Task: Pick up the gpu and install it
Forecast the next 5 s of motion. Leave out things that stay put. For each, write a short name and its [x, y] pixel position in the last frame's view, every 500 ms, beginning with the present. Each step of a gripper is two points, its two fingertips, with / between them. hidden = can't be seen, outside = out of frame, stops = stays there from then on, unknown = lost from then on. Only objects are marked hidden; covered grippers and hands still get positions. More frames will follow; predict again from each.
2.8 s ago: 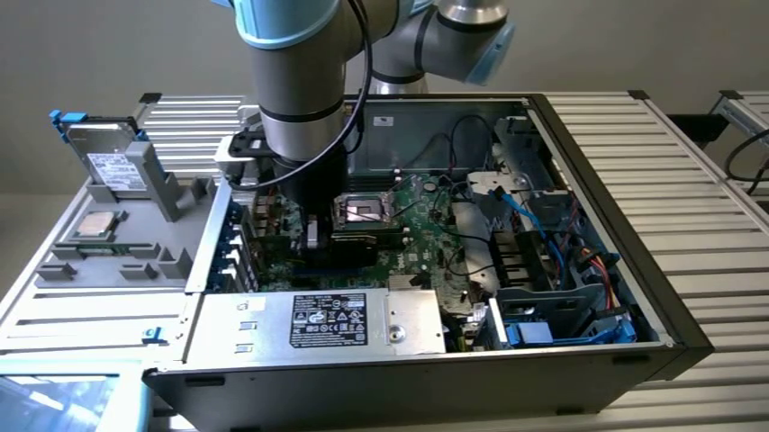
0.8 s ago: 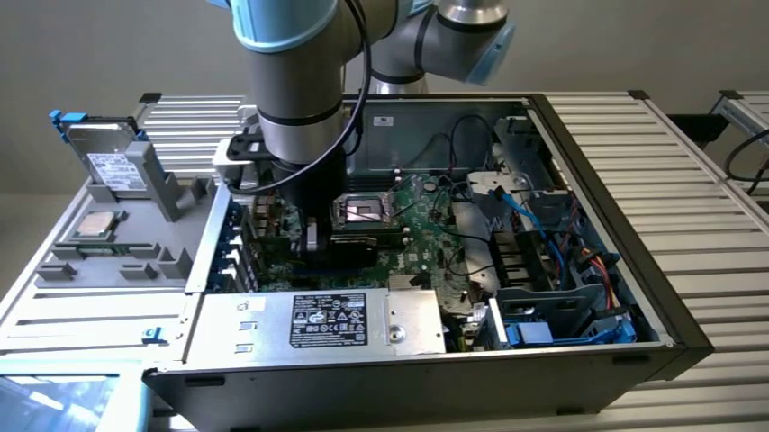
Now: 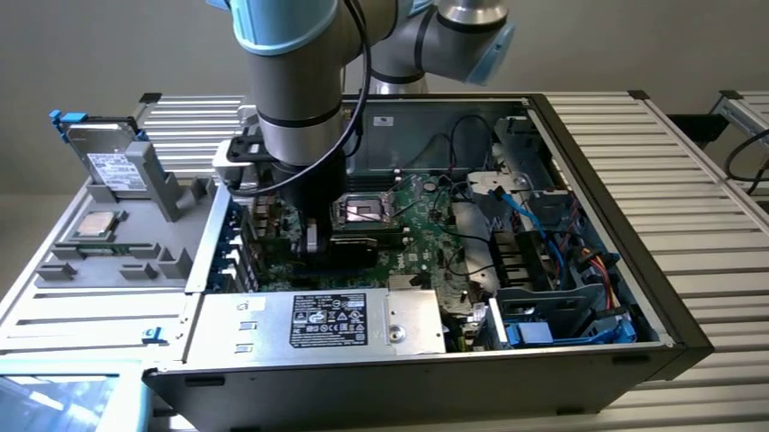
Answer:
gripper: [325, 253]/[324, 265] [325, 253]/[324, 265] [324, 254]/[323, 266] [323, 254]/[322, 266] [323, 254]/[322, 266] [323, 254]/[322, 266] [323, 254]/[322, 266] [323, 252]/[322, 268] [323, 246]/[322, 267] [322, 235]/[320, 256] [320, 223]/[319, 244]

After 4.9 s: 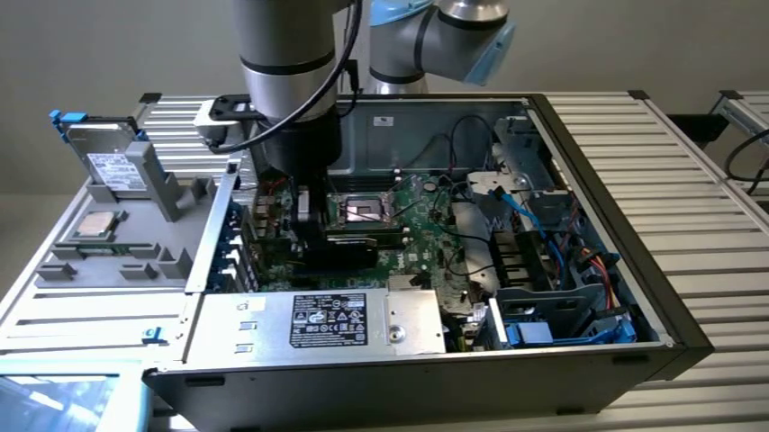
gripper: [320, 226]/[319, 247] [319, 222]/[318, 242] [319, 222]/[317, 242] [318, 222]/[317, 242] [318, 222]/[316, 242] [317, 229]/[317, 235] [321, 228]/[321, 229] [315, 231]/[314, 232] stops

